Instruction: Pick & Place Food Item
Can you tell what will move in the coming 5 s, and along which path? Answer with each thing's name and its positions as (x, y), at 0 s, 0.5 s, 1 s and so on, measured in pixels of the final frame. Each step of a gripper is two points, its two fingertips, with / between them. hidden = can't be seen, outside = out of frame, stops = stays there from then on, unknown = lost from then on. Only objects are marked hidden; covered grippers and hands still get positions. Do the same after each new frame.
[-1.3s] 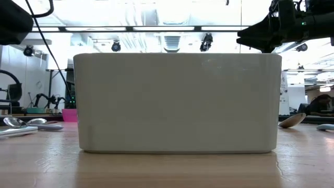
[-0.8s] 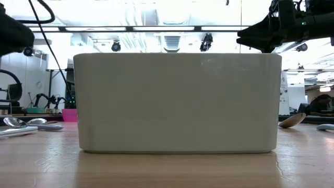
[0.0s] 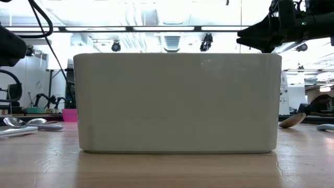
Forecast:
red-labelled tin can: hidden hidden hidden hidden hidden (76, 43) (110, 46) (127, 49) hidden hidden hidden
robot's left gripper: outside outside outside outside (25, 58)/(40, 50) (83, 44)/(90, 33) (118, 43)/(121, 32) (141, 53)/(143, 45) (139, 72)/(140, 66) (136, 90)/(136, 86) (136, 91)/(137, 86)

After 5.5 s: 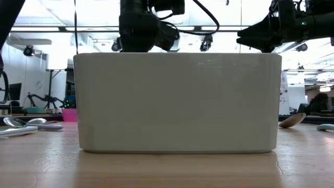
robot's left gripper: (136, 89)/(138, 82) (120, 46)/(126, 30) (64, 22)/(80, 4) outside outside outside outside outside outside outside outside

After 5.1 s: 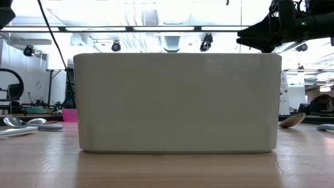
green-labelled spice bottle: hidden hidden hidden hidden hidden hidden (34, 27) (79, 31) (116, 36) (119, 58) hidden
robot's left gripper: outside outside outside outside outside outside outside (69, 27)/(76, 11) (109, 30)/(115, 16) (106, 48)/(113, 40) (112, 62)/(120, 56)

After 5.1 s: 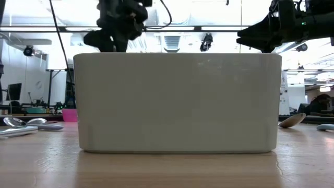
robot's left gripper: (112, 66)/(121, 60) (115, 79)/(124, 75) (116, 85)/(127, 82) (116, 86)/(129, 81) (119, 80)/(135, 72) (133, 51)/(144, 36) (122, 21)/(125, 4) (100, 4)/outside outside (77, 12)/outside (77, 15)/outside

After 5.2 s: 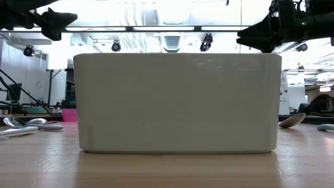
robot's left gripper: (77, 15)/outside (77, 15)/outside (77, 15)/outside (77, 18)/(58, 2) (73, 48)/(53, 43) (67, 70)/(44, 73) stops
robot's right gripper: (237, 34)/(236, 41) (237, 34)/(236, 41) (237, 34)/(236, 41) (237, 33)/(236, 40) (237, 55)/(238, 64) (268, 54)/(270, 61) (319, 34)/(324, 38) outside outside outside outside

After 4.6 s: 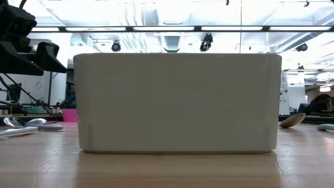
orange-labelled spice bottle: hidden hidden hidden hidden hidden hidden (271, 29) (241, 34) (206, 48) (187, 67) hidden
robot's right gripper: outside outside outside outside outside outside (306, 16)/(310, 25) (236, 11)/(240, 21) (206, 30)/(210, 39) (187, 49)/(192, 56) (191, 72)/(196, 76)

